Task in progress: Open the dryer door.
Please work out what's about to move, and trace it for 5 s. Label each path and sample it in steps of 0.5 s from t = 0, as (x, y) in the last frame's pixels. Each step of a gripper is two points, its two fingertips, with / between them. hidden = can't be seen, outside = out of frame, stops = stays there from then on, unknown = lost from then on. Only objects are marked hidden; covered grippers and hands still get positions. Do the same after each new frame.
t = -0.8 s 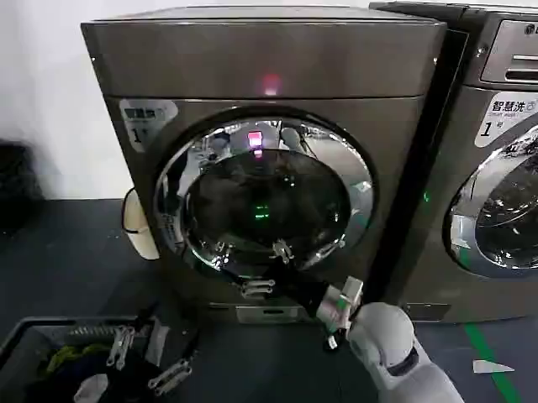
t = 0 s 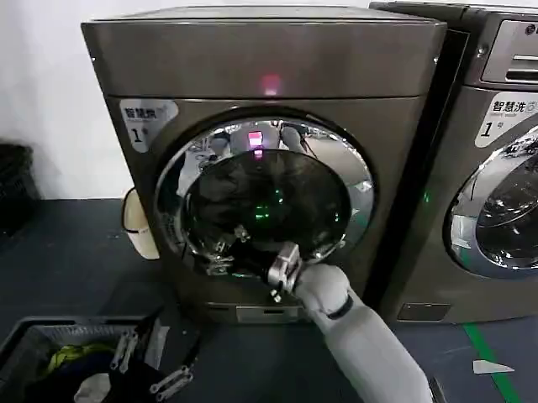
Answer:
round chrome and glass dryer door: (265, 199) (265, 199) (265, 199) (262, 207) (261, 216) (260, 224) (259, 233) (266, 249) (272, 262) (319, 273) (365, 285)
left gripper: (162, 307)/(202, 333) (166, 310)/(204, 338) (156, 303)/(194, 332) (133, 285)/(171, 315) (76, 278)/(117, 298) (68, 261)/(107, 278) (76, 243)/(111, 258) (112, 226)/(140, 244) (168, 238)/(191, 262) (211, 261)/(232, 292) (254, 283)/(273, 322)
right gripper: (190, 256)/(218, 222) (167, 260)/(195, 224) (156, 263)/(185, 225) (158, 284)/(179, 241) (156, 303)/(178, 257) (162, 325)/(182, 274) (175, 346)/(192, 290) (202, 380)/(208, 317) (233, 401)/(230, 338) (331, 368)/(325, 319) (430, 336)/(420, 300)

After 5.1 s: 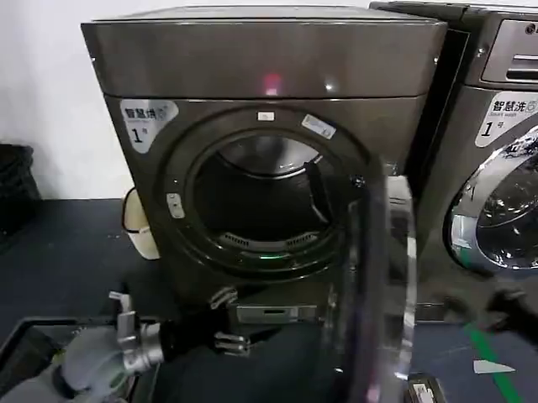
round chrome and glass dryer door: (374, 287) (411, 289) (448, 290) (466, 277) (474, 262) (479, 249) stops
left gripper: (262, 288)/(281, 328) (316, 291)/(332, 333) (370, 294)/(382, 338) (409, 273)/(418, 315) (420, 254)/(438, 294) (415, 243)/(437, 282) (355, 251)/(375, 291) (285, 275)/(296, 321) (202, 308)/(195, 364) (116, 325)/(99, 378) (93, 323)/(72, 376)

